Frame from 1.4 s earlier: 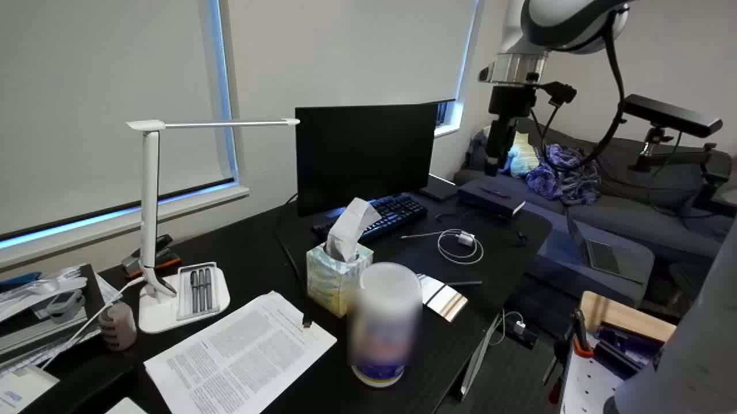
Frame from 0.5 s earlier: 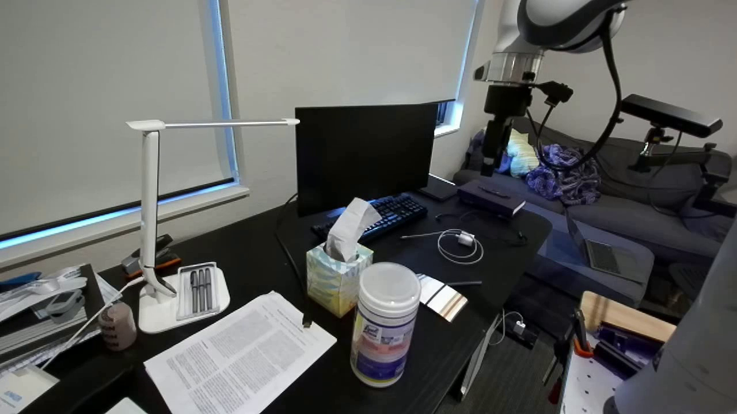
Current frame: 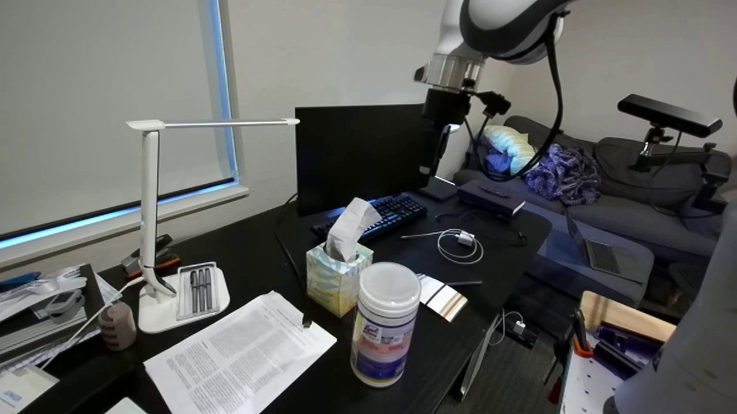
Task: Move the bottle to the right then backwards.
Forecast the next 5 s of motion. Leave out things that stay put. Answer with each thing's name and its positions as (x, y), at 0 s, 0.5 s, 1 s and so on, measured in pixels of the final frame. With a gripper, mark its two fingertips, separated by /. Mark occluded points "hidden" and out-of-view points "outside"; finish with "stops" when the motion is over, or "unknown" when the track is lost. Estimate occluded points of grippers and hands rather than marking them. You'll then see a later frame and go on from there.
disinfectant wipes bottle: (385, 324) (385, 324) (385, 324) (385, 324) (385, 324) (385, 324) (385, 324) (385, 323) (387, 319) (395, 309) (419, 296)
gripper: (432, 176)/(423, 185) (392, 199)/(385, 212) (387, 212)/(381, 227) (406, 245)/(394, 265) (414, 273)/(406, 303) (399, 274)/(396, 315) (374, 285)/(384, 337) (342, 303)/(369, 351) (342, 292)/(372, 325) (362, 288)/(391, 318) (392, 281)/(417, 307)

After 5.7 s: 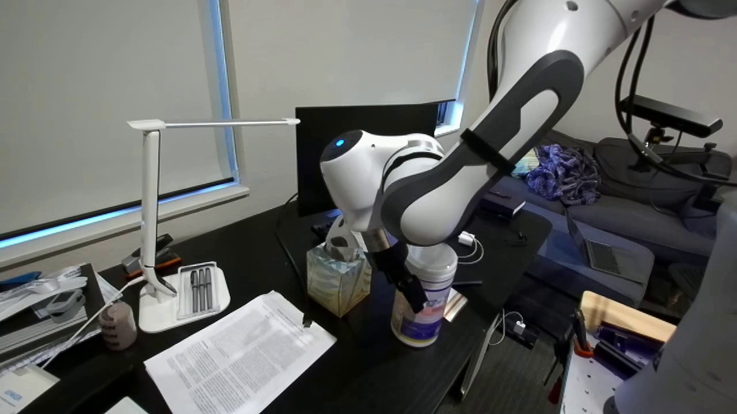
disinfectant wipes bottle: (424, 293) (420, 302) (419, 306) (419, 306) (419, 306) (419, 306) (419, 306) (416, 305) (407, 302) (396, 296) (380, 285)
gripper: (394, 281)/(417, 308) (377, 264)/(394, 294) (387, 207)/(392, 233) (410, 240)/(403, 265) (456, 259)/(439, 286) (465, 265)/(444, 290) (462, 278)/(436, 299) (462, 289)/(436, 311) (444, 293)/(417, 312) (435, 287)/(408, 305) (410, 275)/(382, 290)

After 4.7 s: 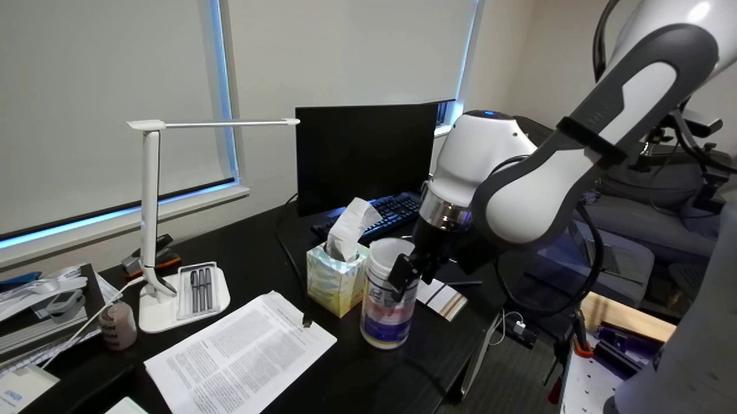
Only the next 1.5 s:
disinfectant wipes bottle: (390, 293) (371, 278) (356, 266) (339, 266)
patterned tissue box: (340, 277) (335, 270) (326, 260) (324, 256)
gripper: (425, 282)/(397, 298) (402, 266)/(374, 280) (385, 252)/(358, 267) (365, 250)/(338, 266)

